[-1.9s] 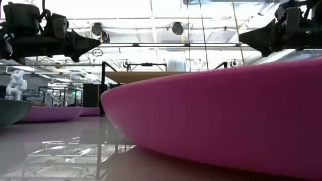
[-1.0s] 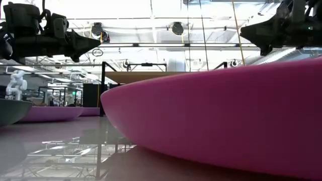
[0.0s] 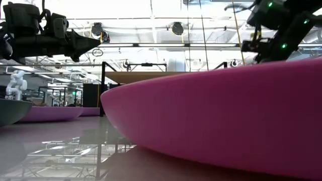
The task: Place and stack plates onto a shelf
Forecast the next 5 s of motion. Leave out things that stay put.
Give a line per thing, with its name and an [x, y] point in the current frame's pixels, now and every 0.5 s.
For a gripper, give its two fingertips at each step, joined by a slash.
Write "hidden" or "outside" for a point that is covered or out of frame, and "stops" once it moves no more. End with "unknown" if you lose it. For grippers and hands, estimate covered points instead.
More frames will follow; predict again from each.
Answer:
beige plate: hidden hidden hidden hidden [215, 41] [198, 54] [193, 62] [192, 64] stops
robot's right gripper: [248, 91]/[248, 89] [253, 109]/[254, 104] [257, 115]/[258, 114] [249, 91]/[249, 91] [218, 36]/[218, 36] [197, 51]/[197, 51] [192, 65]/[192, 65] [189, 63]/[189, 63] [188, 61]/[188, 61] stops

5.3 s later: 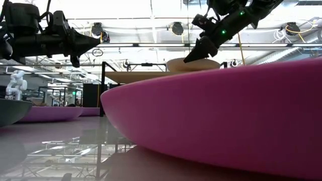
robot's left gripper: [101, 41]/[101, 41] [100, 36]/[100, 35] [99, 33]/[99, 32] [99, 33]/[99, 32] [99, 32]/[99, 31] [99, 31]/[99, 31] [99, 31]/[99, 31] [99, 31]/[99, 31] [99, 31]/[99, 31] [108, 37]/[108, 37] [110, 36]/[110, 35]
robot's right gripper: [185, 60]/[186, 59] [179, 47]/[181, 46] [199, 61]/[199, 58] [200, 62]/[200, 61] [192, 63]/[192, 63] [191, 66]/[191, 66] [189, 64]/[189, 64] [189, 60]/[189, 59] [194, 27]/[194, 27] [216, 9]/[213, 12] [237, 7]/[232, 11]

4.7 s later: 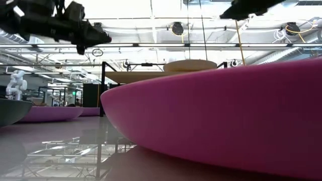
purple plate: [92, 112] [92, 112] [92, 112] [92, 112] [92, 112] [92, 112] [92, 112] [96, 81] [101, 50] [126, 44] [156, 43]
robot's left gripper: [112, 39]/[112, 38] [105, 36]/[105, 36] [97, 57]/[97, 57] [79, 81]/[79, 83] [77, 95]/[77, 98] [73, 107]/[74, 110] [69, 112]/[70, 115] [74, 103]/[74, 103] [98, 48]/[98, 48] [155, 18]/[155, 18] [185, 35]/[185, 35]
robot's right gripper: [225, 14]/[221, 17] outside/[238, 3] [249, 0]/[243, 5] outside/[246, 3] outside outside outside stops

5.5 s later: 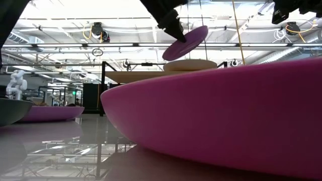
purple plate: [185, 43] [190, 51] [189, 63] stops
robot's left gripper: [185, 41]/[185, 41] [188, 50]/[188, 51] [186, 47]/[186, 49] outside outside outside outside outside outside stops
robot's right gripper: outside outside outside outside outside/[266, 0] [262, 13]/[256, 19] [257, 52]/[252, 56] [274, 77]/[268, 80] [286, 92]/[279, 93] [303, 97]/[295, 98] [300, 104]/[294, 105]

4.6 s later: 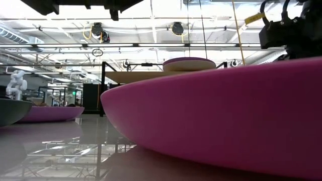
light pink plate: hidden hidden hidden hidden [218, 14] [208, 26] [192, 46] [186, 60] [188, 62] stops
robot's right gripper: [302, 96]/[294, 97] [305, 110]/[298, 111] [309, 117]/[306, 117] [298, 96]/[298, 96] [257, 15]/[257, 15] outside [184, 38]/[184, 38] [182, 58]/[182, 58] [187, 51]/[188, 51] [197, 11]/[198, 13] outside

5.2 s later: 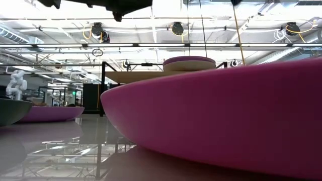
robot's left gripper: [152, 3]/outside [171, 13]/[171, 11] [158, 53]/[153, 54] [149, 104]/[142, 108] [152, 107]/[147, 112] [152, 108]/[151, 108] [156, 101]/[154, 103] [164, 97]/[158, 104] [167, 107]/[165, 109] [170, 29]/[169, 29] [173, 31]/[173, 32]

